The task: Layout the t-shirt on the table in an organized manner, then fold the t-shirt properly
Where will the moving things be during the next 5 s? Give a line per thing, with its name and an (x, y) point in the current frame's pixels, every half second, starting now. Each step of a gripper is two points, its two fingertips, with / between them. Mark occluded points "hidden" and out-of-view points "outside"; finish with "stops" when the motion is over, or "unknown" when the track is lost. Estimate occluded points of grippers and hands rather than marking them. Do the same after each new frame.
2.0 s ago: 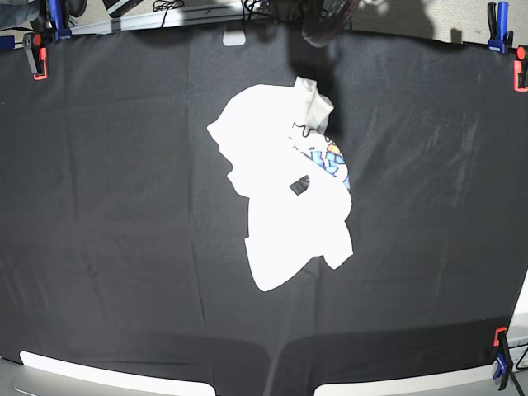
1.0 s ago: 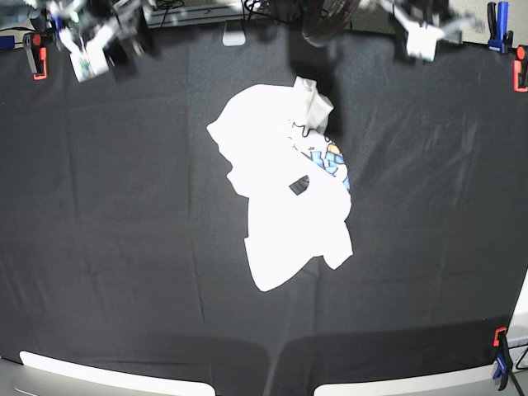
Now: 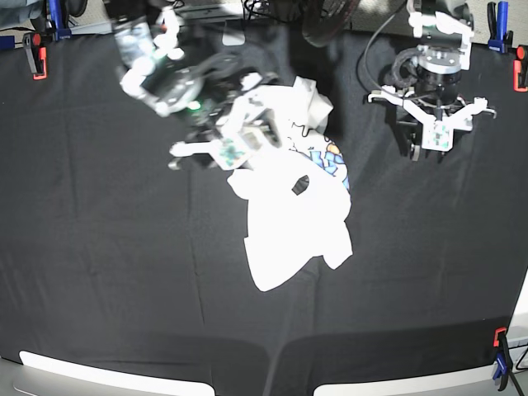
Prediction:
white printed t-shirt: (288, 181) (288, 181) (288, 181) (287, 181) (258, 182) (199, 170) (169, 159) stops
robot's left gripper: (438, 158)/(418, 155) (438, 158)/(418, 155) (438, 158)/(418, 155) (438, 158)/(418, 155) (438, 158)/(418, 155) (438, 158)/(418, 155) (438, 162)/(418, 160) (398, 246)/(377, 242) (328, 214)/(315, 215) (299, 208)/(290, 208) (293, 206)/(283, 206)
robot's right gripper: (273, 151)/(251, 170) (275, 161)/(252, 179) (267, 180)/(243, 197) (260, 166)/(244, 178) (172, 189)/(171, 190) outside outside outside stops

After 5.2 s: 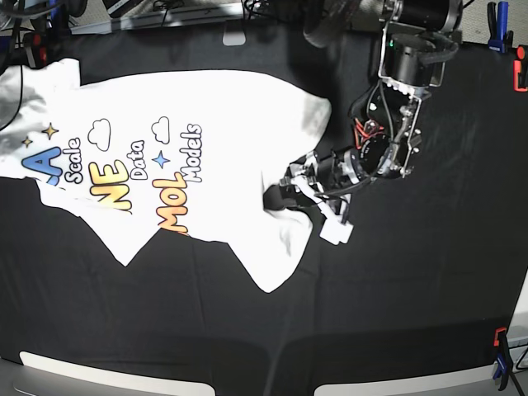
white printed t-shirt: (168, 158) (171, 153) (173, 149) (181, 129) (184, 121) stops
robot's left gripper: (275, 200)/(265, 198) (280, 175)/(279, 175) (302, 127)/(301, 127) (336, 56)/(336, 56) (342, 39)/(340, 37) (337, 68)/(321, 44) (339, 149)/(320, 121) (367, 184)/(343, 162) (367, 184)/(343, 162) (375, 173)/(352, 160) (365, 185)/(345, 180)
robot's right gripper: outside outside outside outside outside (53, 207)/(35, 208) (108, 253)/(92, 254) (140, 221)/(124, 224) (141, 219)/(141, 219) (137, 219)/(137, 219) (136, 219)/(135, 219)

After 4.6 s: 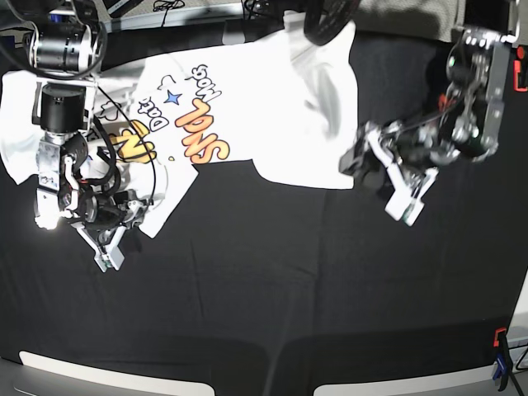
white printed t-shirt: (185, 120) (185, 120) (185, 120) (188, 129) (203, 159) (217, 179) (226, 192) (233, 208) (230, 217) (228, 215) (228, 209)
robot's left gripper: (364, 179)/(343, 168) (362, 185)/(342, 181) (327, 172)/(313, 168) (362, 177)/(362, 177) (385, 246)/(384, 245) (405, 266)/(405, 266) (413, 300)/(412, 300) (418, 306)/(418, 306) (402, 319)/(402, 319) (403, 322)/(403, 322) (403, 324)/(403, 324)
robot's right gripper: (136, 220)/(135, 220) (136, 219)/(135, 219) (136, 219)/(135, 219) (113, 242)/(113, 243) (86, 301)/(85, 301) (60, 317)/(59, 317) (82, 336)/(81, 336) (80, 358)/(80, 358) (74, 362)/(74, 362) (81, 386)/(58, 380) (82, 380)/(59, 375)

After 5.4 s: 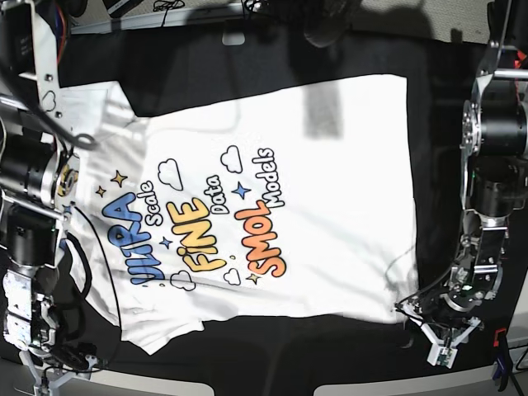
robot's left gripper: (427, 344)/(406, 339) (419, 319)/(398, 320) (384, 262)/(364, 254) (354, 205)/(329, 186) (351, 148)/(325, 128) (351, 150)/(325, 130) (351, 151)/(325, 131) (351, 151)/(325, 131) (351, 151)/(325, 131) (365, 138)/(340, 116) (390, 72)/(375, 46)
robot's right gripper: (81, 370)/(59, 363) (94, 323)/(74, 321) (112, 257)/(91, 266) (114, 153)/(94, 173) (75, 68)/(58, 90) (72, 65)/(57, 85) (77, 101)/(63, 121) (87, 105)/(75, 126) (86, 104)/(79, 124) (69, 109)/(69, 110) (70, 109)/(70, 109)

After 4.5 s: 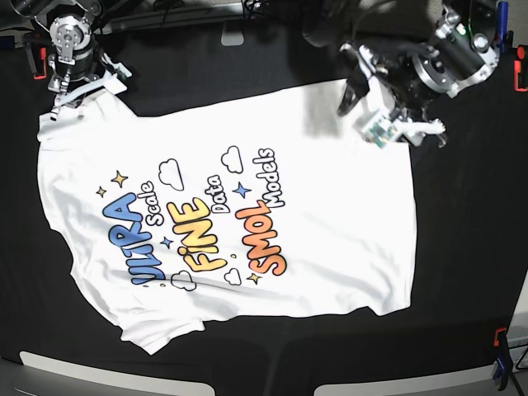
white printed t-shirt: (226, 209) (226, 209) (226, 209) (226, 209) (226, 209) (231, 203) (239, 194) (247, 185) (250, 181) stops
robot's left gripper: (365, 134)/(342, 112) (391, 72)/(376, 45) (388, 82)/(371, 57) (407, 100)/(392, 80) (396, 89)/(395, 89) (417, 96)/(417, 96) (452, 87)/(452, 87) (459, 70)/(459, 70) (461, 77)/(461, 76) stops
robot's right gripper: (69, 109)/(69, 109) (70, 109)/(70, 109) (72, 109)/(72, 110) (71, 111)/(71, 111) (71, 113)/(70, 113) (80, 98)/(80, 98) (79, 59)/(79, 59) (77, 27)/(77, 27) (107, 39)/(96, 54) (125, 20)/(109, 46) (116, 36)/(102, 62)

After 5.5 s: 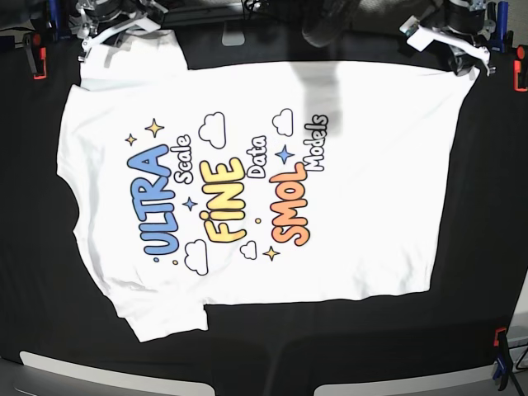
white printed t-shirt: (250, 181) (251, 182) (251, 183) (251, 194) (249, 207) (248, 217) (248, 220) stops
robot's left gripper: (462, 77)/(462, 76) (462, 77)/(462, 76) (464, 83)/(464, 83) (470, 116)/(469, 116) (448, 167)/(447, 167) (431, 189)/(431, 189) (440, 182)/(439, 181) (437, 205)/(437, 204) (430, 203)/(429, 202) (430, 203)/(430, 203) (442, 210)/(422, 200)
robot's right gripper: (118, 34)/(111, 49) (114, 55)/(113, 56) (120, 77)/(120, 78) (110, 109)/(109, 110) (107, 185)/(106, 186) (91, 211)/(90, 212) (87, 212)/(86, 212) (119, 226)/(118, 227) (133, 224)/(128, 228) (140, 227)/(119, 242) (137, 223)/(116, 238)

